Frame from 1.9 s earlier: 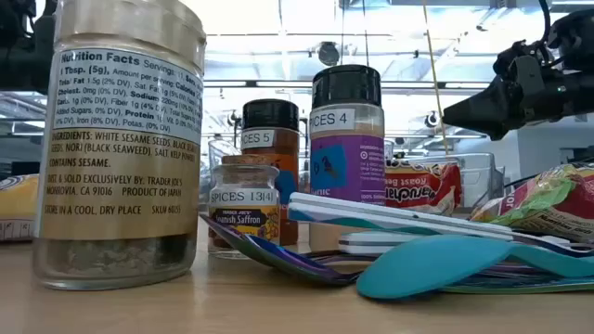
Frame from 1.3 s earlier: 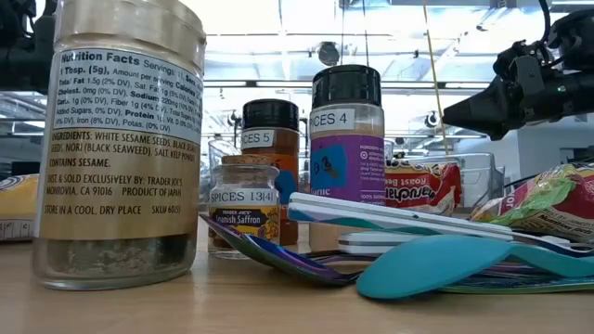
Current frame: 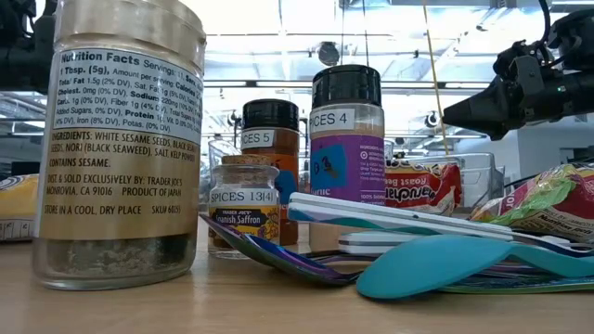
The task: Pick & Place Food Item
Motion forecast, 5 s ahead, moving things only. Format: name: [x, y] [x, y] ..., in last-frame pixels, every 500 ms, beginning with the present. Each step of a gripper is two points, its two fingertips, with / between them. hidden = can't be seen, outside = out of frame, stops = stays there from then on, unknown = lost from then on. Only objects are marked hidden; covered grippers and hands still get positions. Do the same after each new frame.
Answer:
left gripper: [158, 100]/[158, 100] [158, 100]/[158, 100] [158, 100]/[158, 100] [155, 100]/[163, 96] [150, 100]/[169, 93] [124, 119]/[169, 113] [95, 160]/[154, 158] [81, 193]/[146, 193] [93, 204]/[126, 204] [100, 186]/[118, 186] [105, 136]/[120, 136]

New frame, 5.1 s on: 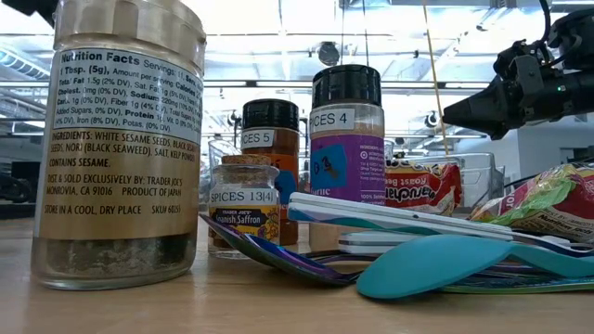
left gripper: [107, 125]/[121, 125] [111, 108]/[125, 108] [115, 92]/[129, 92] [114, 96]/[129, 96] [111, 110]/[128, 110] [110, 114]/[133, 114] [105, 109]/[146, 109] [102, 102]/[153, 102] [97, 79]/[148, 79] [84, 56]/[135, 56] outside

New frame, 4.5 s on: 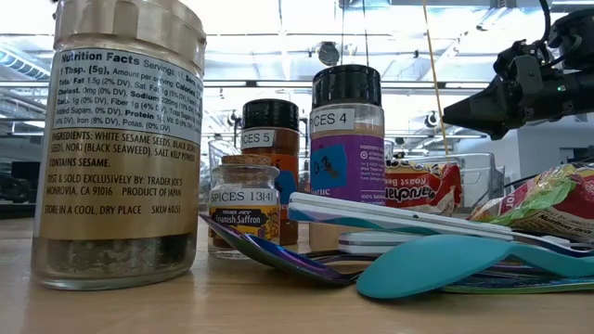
colorful teal-edged snack bag: hidden hidden hidden hidden hidden hidden hidden hidden hidden [30, 22] [153, 19]

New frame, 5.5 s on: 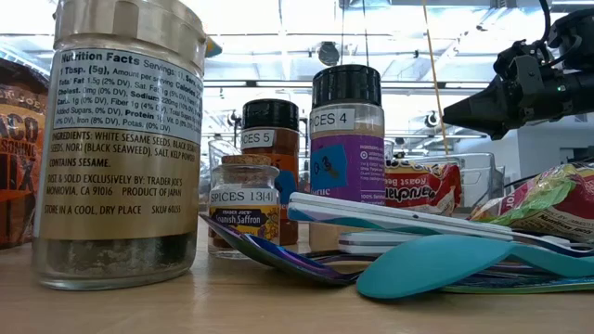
colorful teal-edged snack bag: [165, 48] [159, 102] hidden hidden hidden hidden hidden hidden hidden hidden hidden
left gripper: [144, 14]/[158, 14] [140, 64]/[154, 64] [136, 104]/[149, 104] [135, 132]/[148, 132] [135, 157]/[148, 157] [135, 170]/[148, 170] [135, 172]/[148, 172] [132, 178]/[147, 178] [132, 178]/[147, 178] [128, 179]/[148, 179] [117, 184]/[154, 184]

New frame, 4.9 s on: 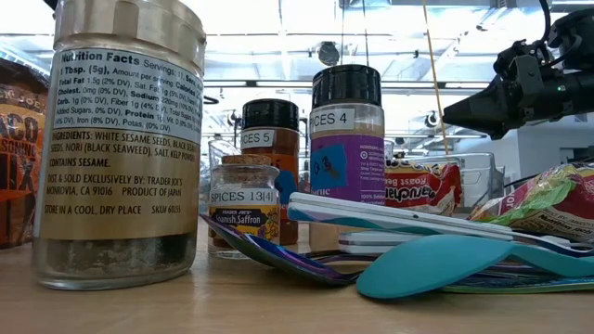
left gripper: [119, 184]/[153, 184] [111, 186]/[158, 186] [108, 171]/[158, 171] [107, 144]/[158, 144] [114, 109]/[165, 109] [123, 91]/[171, 91] [125, 84]/[172, 84] [129, 80]/[175, 76] [133, 74]/[182, 66] [135, 70]/[186, 60] [135, 70]/[186, 60]
right gripper: [443, 119]/[444, 110] [443, 119]/[444, 110] [443, 119]/[444, 110] [443, 119]/[444, 110] [441, 111]/[443, 98] [454, 48]/[464, 25] [471, 38]/[506, 5] [520, 45]/[543, 8] outside outside outside

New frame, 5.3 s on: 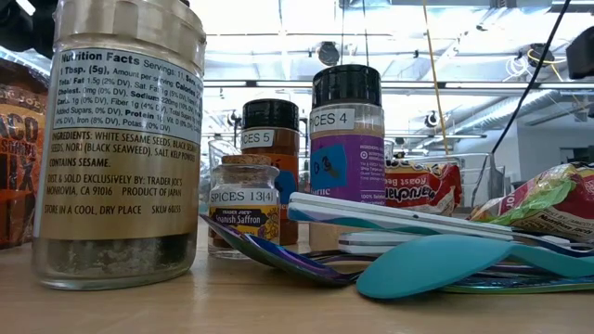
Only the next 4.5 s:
orange and white food packet: hidden [568, 153] [494, 20] [449, 5] [429, 2] [416, 2] [407, 3] stops
left gripper: [135, 70]/[186, 60] [137, 67]/[188, 56] [162, 45]/[214, 24] [159, 50]/[217, 39] [151, 44]/[207, 33] [143, 36]/[195, 23] [139, 32]/[190, 19] stops

